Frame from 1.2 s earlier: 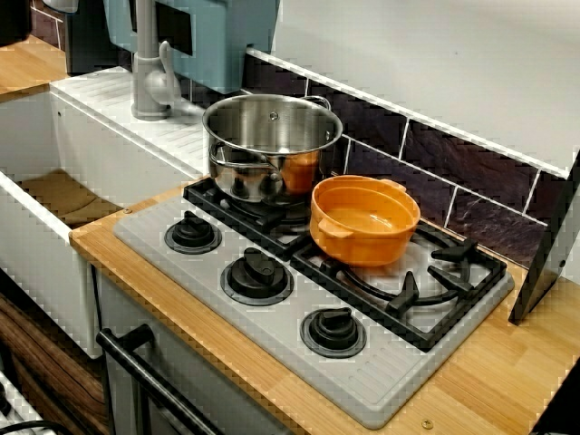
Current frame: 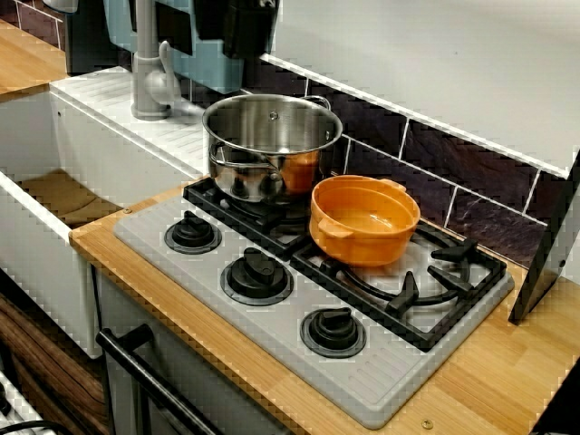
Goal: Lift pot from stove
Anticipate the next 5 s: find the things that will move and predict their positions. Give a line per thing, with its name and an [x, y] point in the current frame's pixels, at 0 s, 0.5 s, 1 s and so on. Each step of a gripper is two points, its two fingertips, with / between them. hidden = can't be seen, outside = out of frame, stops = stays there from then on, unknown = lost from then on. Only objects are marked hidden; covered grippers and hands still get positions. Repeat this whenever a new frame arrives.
orange pot: [364, 220] [364, 220] [364, 220] [364, 220] [364, 220] [364, 220] [364, 220] [359, 217] [336, 205] [323, 201] [333, 170]
stainless steel pot: [272, 149] [272, 149] [272, 149] [272, 149] [272, 149] [272, 149] [272, 149] [271, 148] [265, 145] [256, 141] [254, 140]
black robot gripper: [246, 57]/[211, 38] [280, 91]/[282, 74] [289, 125]/[321, 110] [279, 150]/[326, 138] [264, 177]/[311, 164] [277, 197]/[322, 183] [293, 212]/[335, 196] [288, 236]/[326, 217] [277, 256]/[305, 233] [287, 229]/[305, 211] [300, 193]/[315, 175]

